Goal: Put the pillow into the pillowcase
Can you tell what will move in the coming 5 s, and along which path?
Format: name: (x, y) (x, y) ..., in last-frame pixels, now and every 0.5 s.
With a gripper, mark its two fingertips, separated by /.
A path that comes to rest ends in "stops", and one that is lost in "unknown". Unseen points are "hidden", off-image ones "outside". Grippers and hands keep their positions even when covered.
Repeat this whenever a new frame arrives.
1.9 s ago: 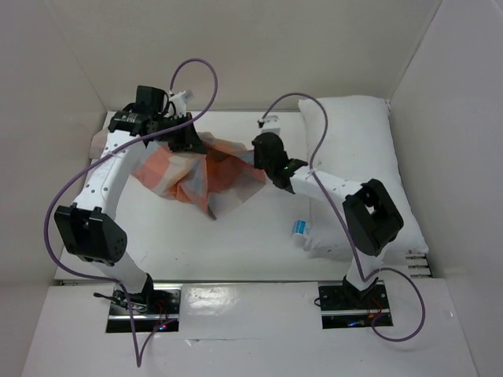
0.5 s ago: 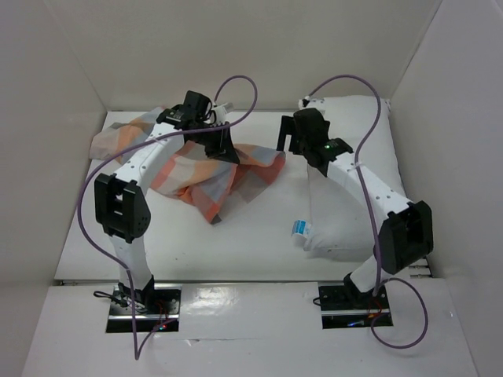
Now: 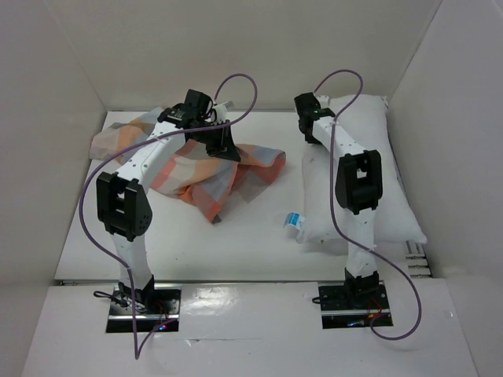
white pillow: (354, 174) (358, 184) (334, 175) (320, 181) (313, 188) (323, 211) (327, 228) (329, 229) (326, 224) (324, 213) (324, 201)
orange checked pillowcase: (189, 163) (189, 163) (190, 163) (187, 162) (184, 160) (187, 160) (189, 162) (189, 164) (184, 165) (180, 164) (178, 161)
robot's left gripper: (240, 160)/(240, 160) (238, 154)/(238, 154) (227, 142)/(227, 142) (221, 137)/(221, 137) (218, 125)/(218, 125) (219, 126)/(219, 126) (218, 133)/(218, 133) (213, 142)/(213, 142) (207, 150)/(207, 150) (206, 157)/(206, 157) (211, 167)/(211, 167)
robot's right gripper: (321, 142)/(324, 142) (334, 151)/(334, 151) (328, 156)/(328, 156) (311, 182)/(311, 182) (316, 191)/(316, 191) (309, 211)/(309, 211) (289, 185)/(309, 180) (245, 221)/(263, 205) (262, 192)/(262, 192) (271, 163)/(271, 163) (274, 146)/(274, 146)

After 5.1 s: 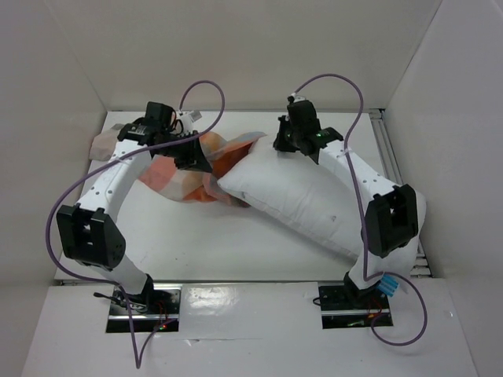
white pillow: (324, 200) (322, 198) (316, 198) (311, 200) (310, 201) (310, 201) (310, 201) (310, 201) (308, 198) (311, 194) (311, 191)
orange checked pillowcase: (178, 161) (177, 161) (175, 160) (176, 161) (176, 160) (176, 159) (179, 159) (184, 159) (185, 159) (187, 154) (188, 153)
robot's left gripper: (211, 170)/(211, 170) (216, 163)/(216, 163) (225, 162)/(225, 162) (207, 147)/(217, 146) (228, 150)/(244, 152) (230, 149)/(230, 149) (245, 139)/(245, 139) (262, 134)/(262, 134) (265, 137)/(265, 137) (269, 132)/(269, 132) (260, 146)/(274, 142)
robot's right gripper: (276, 144)/(276, 144) (271, 145)/(271, 145) (260, 144)/(262, 145) (256, 137)/(278, 142) (280, 150)/(307, 153) (278, 169)/(301, 169) (285, 169)/(285, 169) (277, 164)/(304, 163) (273, 168)/(273, 168) (289, 151)/(289, 151) (289, 145)/(289, 145)

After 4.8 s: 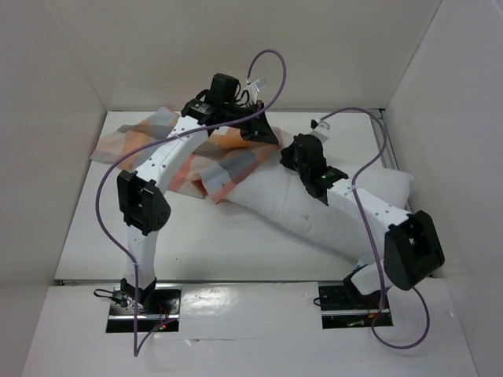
orange checked pillowcase: (189, 153) (187, 152) (182, 149) stops
robot's left gripper: (278, 143)/(278, 142) (230, 135)/(240, 134) (205, 201)/(223, 199) (217, 193)/(227, 189) (221, 182)/(221, 182) (206, 191)/(219, 185) (205, 192)/(217, 186) (208, 184)/(208, 184) (198, 194)/(213, 187) (201, 208)/(216, 203) (211, 195)/(219, 192)
robot's right gripper: (285, 150)/(285, 150) (289, 144)/(289, 144) (290, 142)/(290, 142) (288, 141)/(288, 141) (288, 139)/(288, 139) (288, 138)/(288, 138) (287, 138)/(287, 138) (267, 130)/(292, 133) (257, 172)/(283, 161) (265, 171)/(291, 161) (268, 173)/(294, 163)

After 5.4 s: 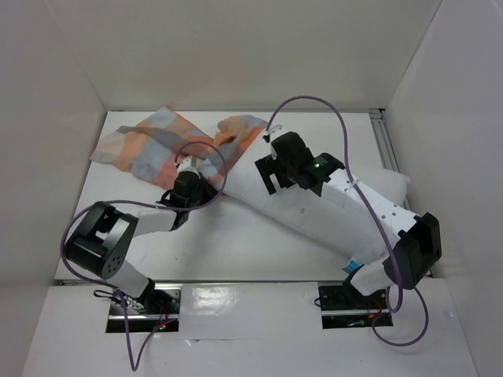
white pillow: (307, 192) (305, 180) (295, 148) (298, 149) (296, 154) (292, 158) (292, 158) (292, 162) (295, 172) (288, 183) (283, 190)
orange checked pillowcase: (179, 151) (177, 147) (170, 147) (171, 157) (173, 164) (174, 168) (174, 167) (179, 163) (185, 155) (183, 170) (182, 180)
robot's left gripper: (215, 190)/(215, 190) (219, 177)/(219, 177) (244, 134)/(244, 134) (242, 191)/(242, 191) (226, 145)/(233, 145) (209, 143)/(224, 139) (217, 140)/(217, 140) (230, 129)/(230, 129) (273, 114)/(273, 114) (259, 143)/(269, 141) (230, 126)/(245, 123)
robot's right gripper: (269, 184)/(294, 171) (269, 175)/(269, 175) (272, 113)/(272, 113) (263, 158)/(263, 158) (259, 165)/(259, 165) (257, 175)/(257, 175) (258, 176)/(258, 176) (257, 179)/(257, 179) (257, 174)/(257, 174) (257, 196)/(257, 196) (260, 202)/(262, 202)

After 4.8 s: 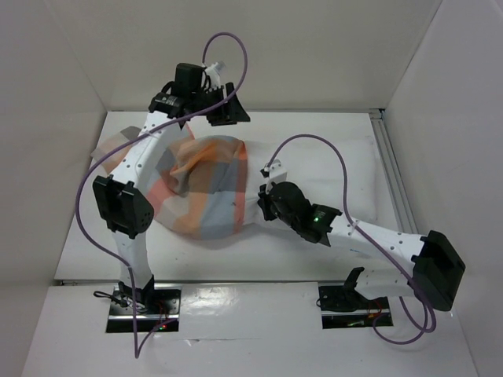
white pillow: (283, 190) (283, 190) (283, 190) (284, 192) (284, 195) (284, 196) (284, 196) (289, 199) (303, 207) (296, 205) (291, 194)
orange checked pillowcase: (182, 180) (182, 180) (182, 180) (183, 181) (184, 182) (185, 183) (185, 184) (185, 178) (187, 163) (187, 169) (178, 148)
robot's left gripper: (238, 123)/(251, 120) (219, 137)/(238, 134) (238, 141)/(238, 141) (256, 126)/(256, 126) (256, 123)/(263, 123) (242, 135)/(263, 134) (242, 150)/(243, 150) (253, 139)/(253, 139) (287, 145)/(287, 145) (232, 116)/(242, 114) (210, 213)/(227, 212)
robot's right gripper: (259, 202)/(260, 201) (262, 203)/(266, 201) (263, 203)/(266, 202) (267, 206)/(267, 206) (268, 205)/(268, 205) (268, 205)/(268, 205) (267, 206)/(267, 206) (266, 207)/(266, 207) (256, 200)/(256, 200) (255, 192)/(255, 192) (243, 164)/(243, 164)

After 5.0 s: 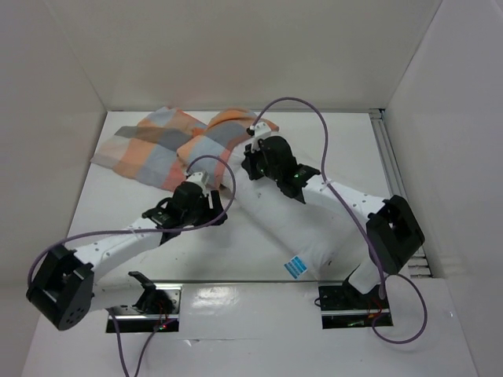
white pillow: (291, 193) (292, 193) (293, 191) (293, 187) (295, 148) (295, 151) (283, 142) (274, 132) (274, 133) (288, 165) (297, 174)
orange checked pillowcase: (178, 148) (177, 147) (176, 146) (176, 145) (171, 149) (187, 186) (197, 184) (202, 178) (196, 169) (184, 143) (224, 116)
robot's left gripper: (208, 215)/(226, 214) (209, 192)/(224, 187) (218, 177)/(220, 177) (226, 179)/(226, 179) (250, 177)/(250, 177) (261, 155)/(261, 155) (250, 138)/(250, 138) (252, 129)/(252, 129) (243, 116)/(243, 116) (278, 128)/(278, 128) (271, 134)/(281, 133)
robot's right gripper: (244, 163)/(244, 163) (246, 158)/(246, 158) (248, 156)/(248, 156) (246, 153)/(246, 153) (256, 133)/(256, 133) (268, 122)/(294, 122) (328, 131)/(353, 141) (307, 130)/(310, 133) (310, 124)/(310, 124) (286, 155)/(286, 155) (296, 163)/(306, 166)

